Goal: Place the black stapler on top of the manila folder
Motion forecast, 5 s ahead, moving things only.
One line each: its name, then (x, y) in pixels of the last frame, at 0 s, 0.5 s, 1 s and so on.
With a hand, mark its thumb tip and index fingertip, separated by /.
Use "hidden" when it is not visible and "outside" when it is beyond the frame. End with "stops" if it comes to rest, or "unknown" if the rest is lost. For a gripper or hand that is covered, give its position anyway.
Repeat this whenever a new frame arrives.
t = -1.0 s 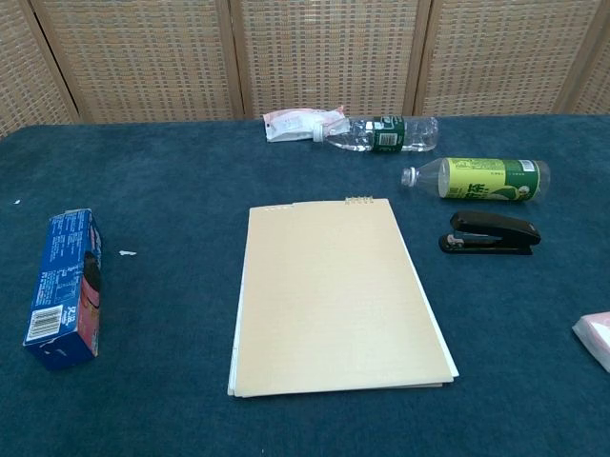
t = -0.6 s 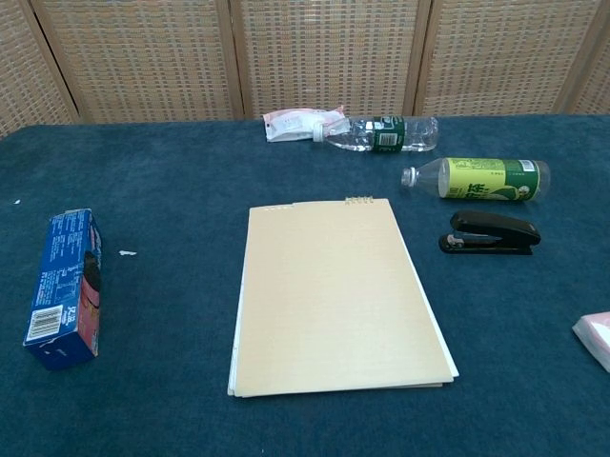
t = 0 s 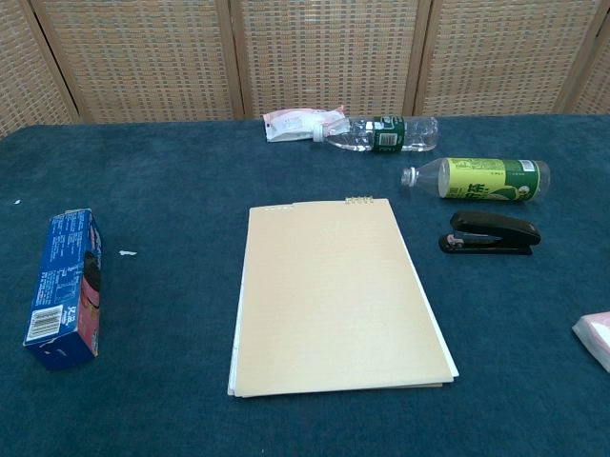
black stapler: (491, 232) (491, 232) (491, 232) (491, 232) (491, 232) (490, 225) (475, 208) (408, 207) (335, 255) (322, 269) (319, 272)
five-fingered robot hand: outside outside outside (564, 239)/(528, 172) (516, 252)/(490, 198) (501, 246)/(490, 205) (479, 226)/(488, 198) (416, 227)/(422, 200) (343, 275)/(344, 243) (334, 289)/(312, 239) (406, 261)/(367, 155)

